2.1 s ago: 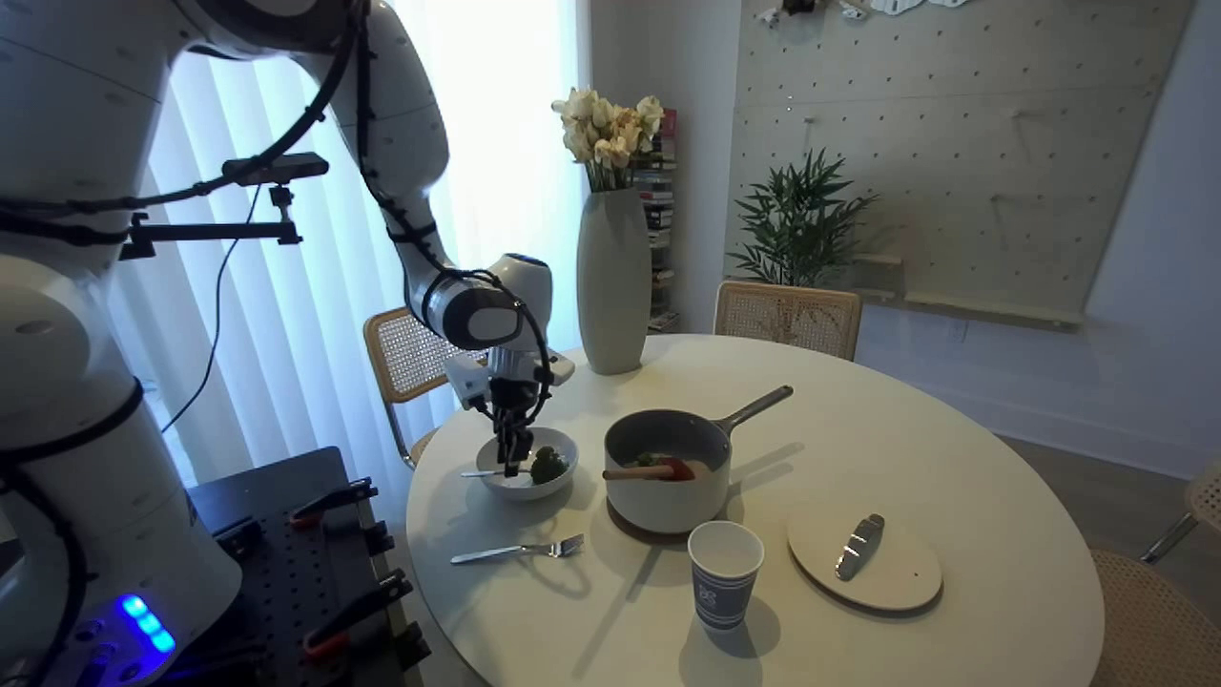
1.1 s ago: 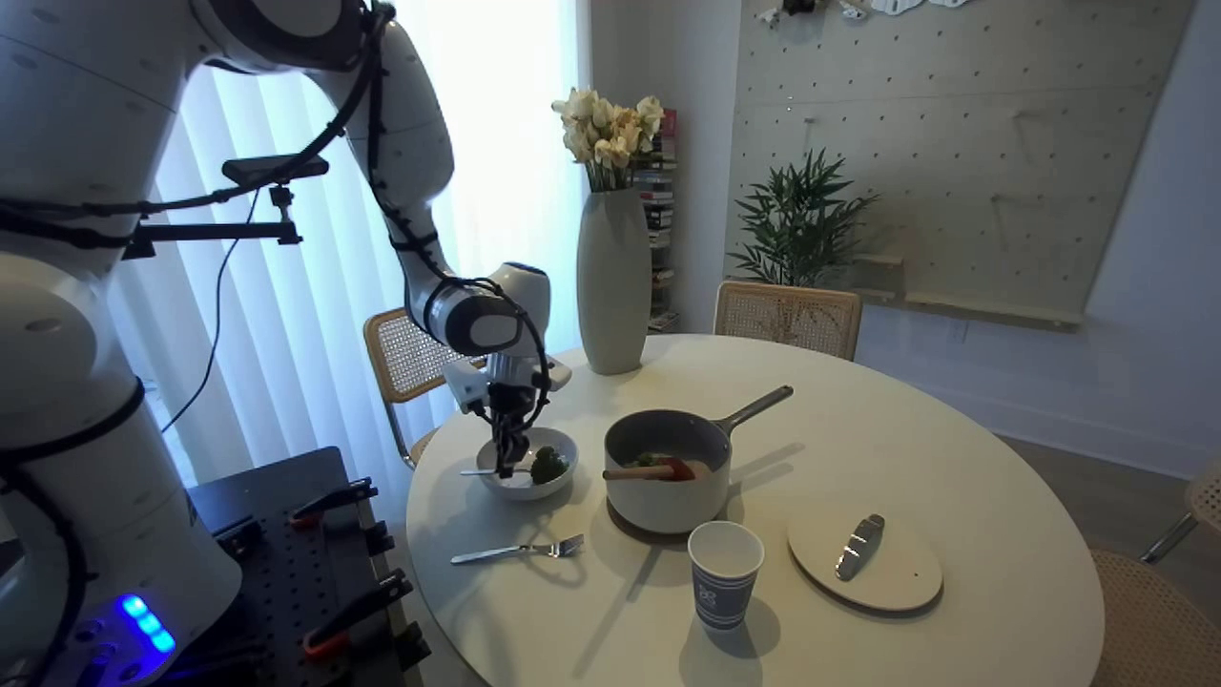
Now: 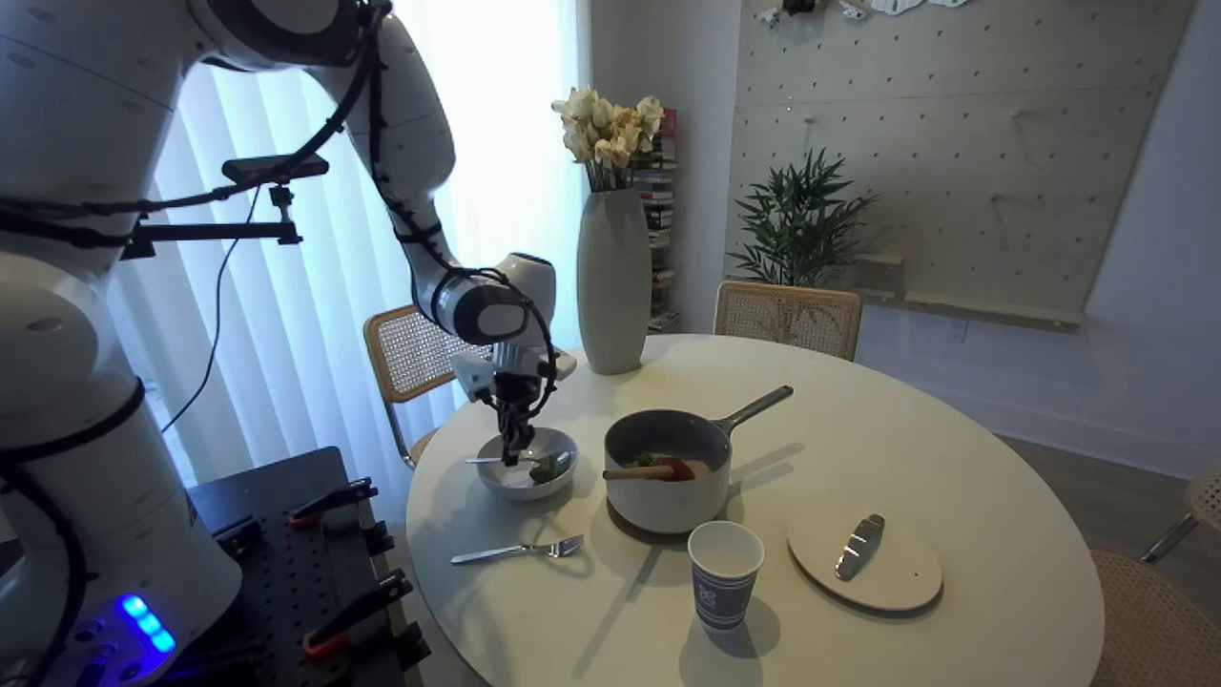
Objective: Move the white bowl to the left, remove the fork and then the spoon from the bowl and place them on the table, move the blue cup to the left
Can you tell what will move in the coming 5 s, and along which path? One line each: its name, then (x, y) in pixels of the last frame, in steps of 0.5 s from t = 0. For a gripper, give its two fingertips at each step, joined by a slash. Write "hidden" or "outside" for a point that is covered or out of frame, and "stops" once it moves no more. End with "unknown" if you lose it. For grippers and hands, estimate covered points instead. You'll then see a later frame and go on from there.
metal spoon: (515, 460) (520, 443) (519, 428) (502, 422) (478, 436) (484, 456) (496, 478) (506, 499) (513, 523) (516, 537) (523, 545)
gripper: (512, 464)/(510, 461) (515, 449)/(513, 446) (519, 432)/(517, 429) (498, 425)/(497, 422) (464, 438)/(463, 435) (477, 461)/(477, 457) (484, 481)/(484, 478) (497, 504)/(497, 500) (502, 528)/(501, 524) (503, 538)/(503, 534) (513, 549)/(513, 545)

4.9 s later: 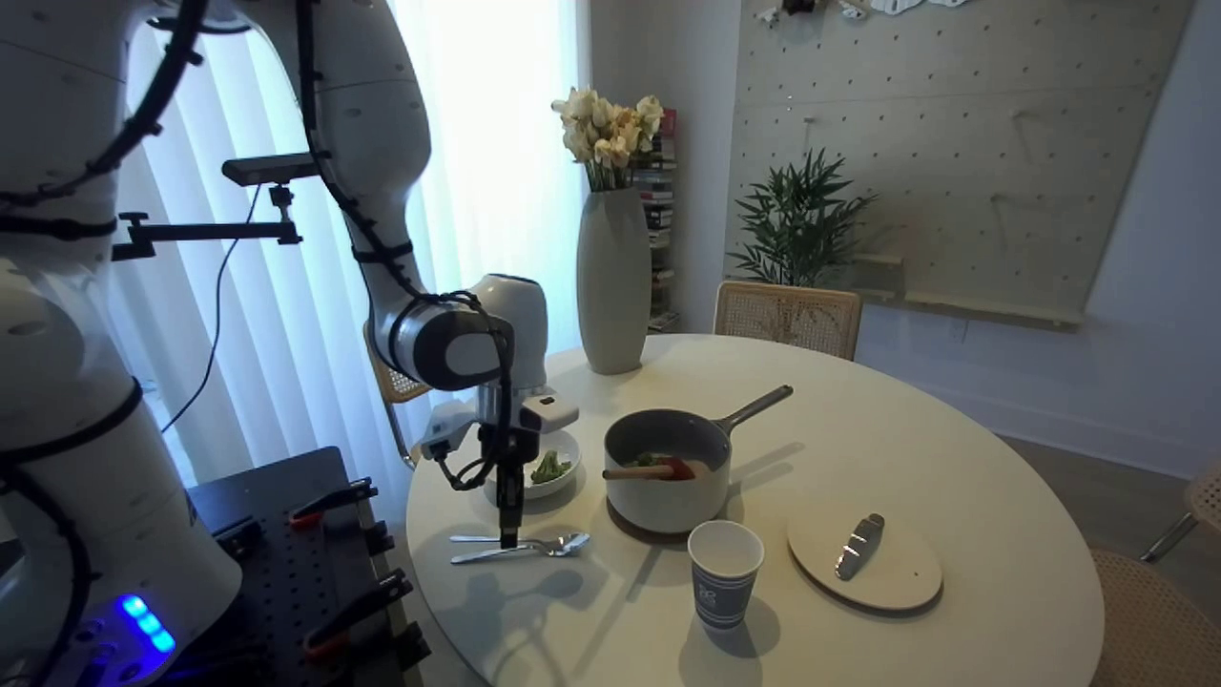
metal spoon: (523, 542) (522, 554) (521, 565) (521, 576) stops
gripper: (511, 545)/(510, 541) (516, 561)/(516, 556) (512, 575)/(512, 571) (510, 580)/(510, 575) (513, 576)/(512, 571) (518, 575)/(517, 571) (521, 576)/(520, 569) (522, 582)/(515, 556) (535, 568)/(523, 537) (545, 542)/(533, 513) (544, 497)/(532, 470)

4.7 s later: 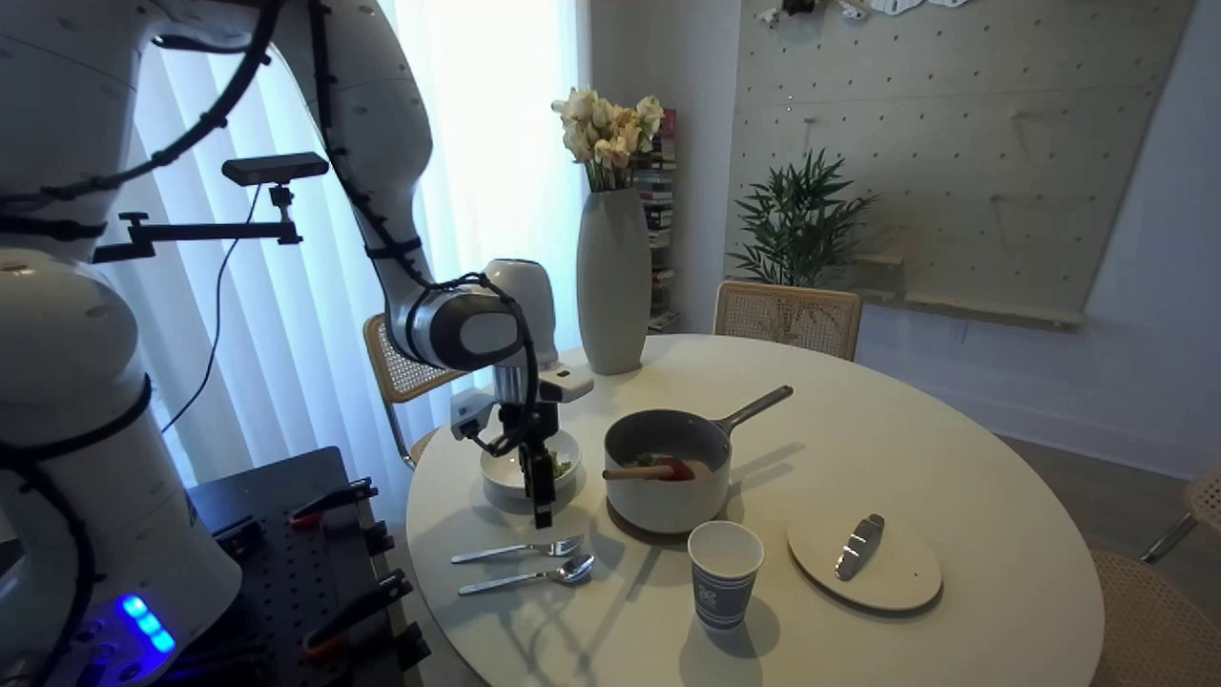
gripper: (546, 525)/(534, 496) (546, 472)/(535, 446) (579, 432)/(574, 403) (630, 437)/(636, 401) (662, 481)/(680, 439) (674, 527)/(703, 483) (678, 559)/(714, 515) (674, 584)/(716, 540) (673, 596)/(715, 552) (690, 589)/(708, 569) (703, 573)/(704, 571)

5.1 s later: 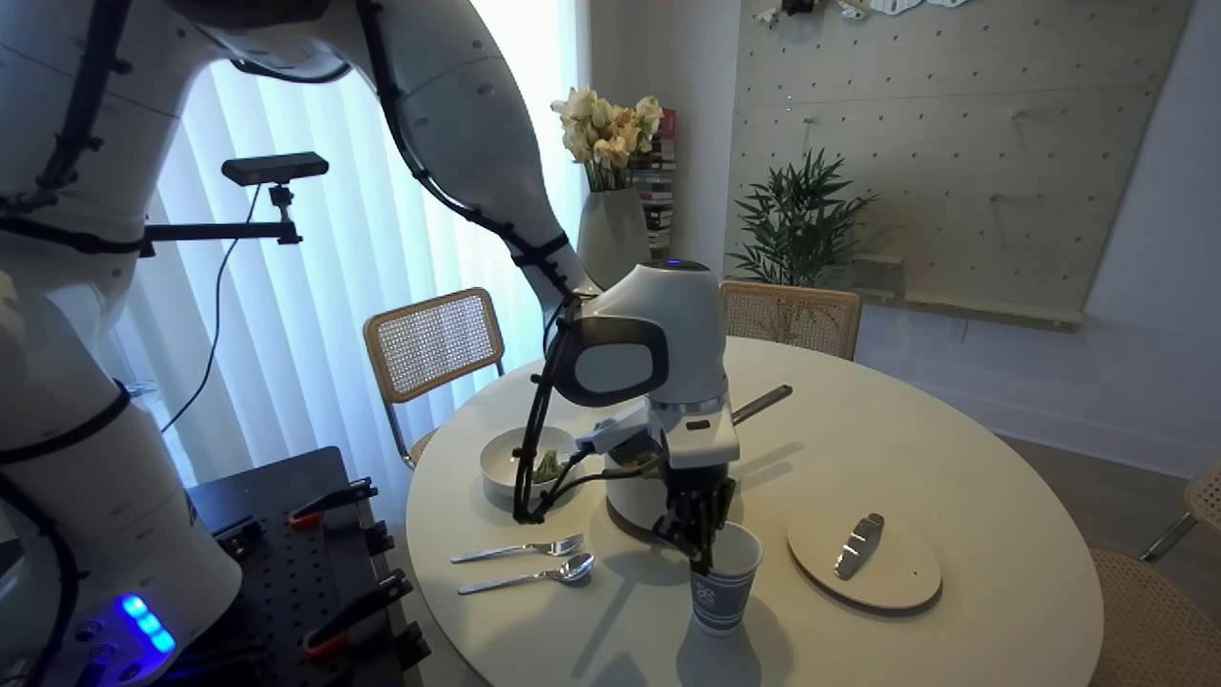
blue and white paper cup: (723, 576) (733, 540) (730, 474) (670, 382) (593, 328) (539, 315) (542, 332) (546, 349) (550, 363) (555, 377) (557, 389)
gripper: (703, 572)/(704, 570) (715, 546)/(716, 544) (714, 466)/(715, 464) (661, 363)/(662, 362) (550, 300)/(551, 299) (528, 305)/(528, 304) (550, 335)/(551, 334) (552, 343)/(552, 342) (551, 353)/(551, 352) (559, 367)/(559, 366) (560, 378)/(560, 377)

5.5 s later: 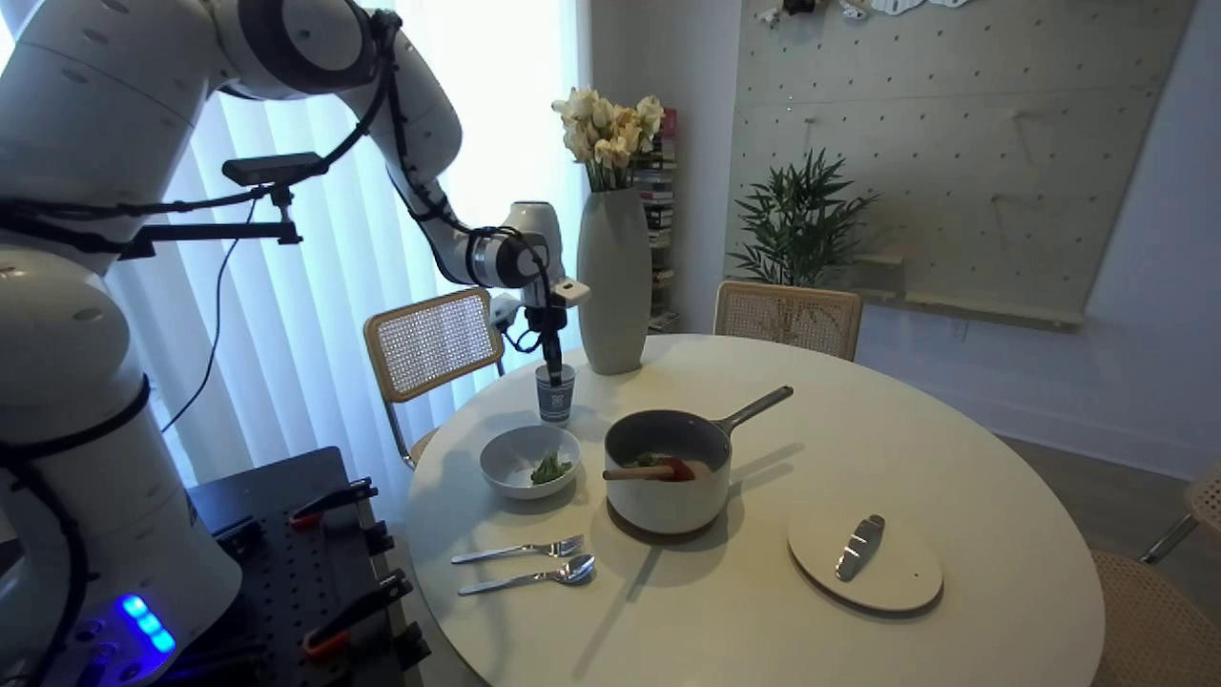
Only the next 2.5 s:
gripper: (557, 384)/(557, 384) (556, 390)/(554, 381) (560, 385)/(554, 366) (569, 351)/(563, 334) (566, 319)/(562, 305) (550, 318)/(550, 308)

